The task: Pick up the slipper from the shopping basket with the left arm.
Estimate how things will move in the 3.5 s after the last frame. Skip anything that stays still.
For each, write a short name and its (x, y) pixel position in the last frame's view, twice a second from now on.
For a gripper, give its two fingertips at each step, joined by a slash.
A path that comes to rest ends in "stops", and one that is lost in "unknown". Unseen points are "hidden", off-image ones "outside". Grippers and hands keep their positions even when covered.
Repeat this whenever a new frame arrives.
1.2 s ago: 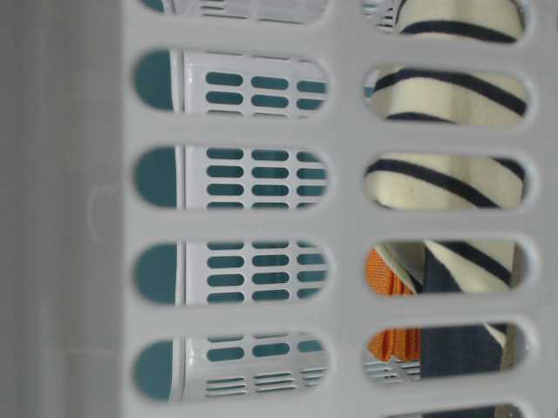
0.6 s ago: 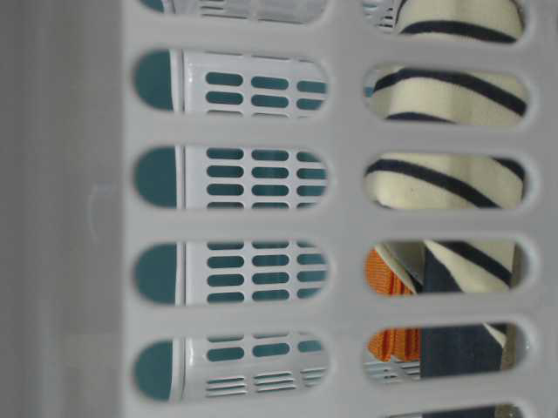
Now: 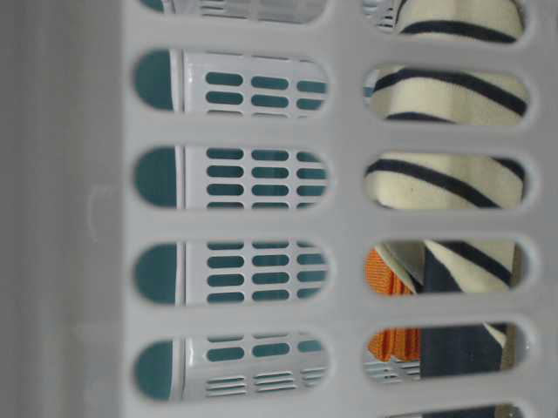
cream and navy striped slipper: (453, 205) (453, 205) (458, 206) (455, 203) (434, 192) hidden hidden hidden
left gripper: outside (263, 180)/(255, 166) (405, 149)/(397, 127) (467, 150)/(458, 127) (409, 156)/(400, 134) outside outside outside

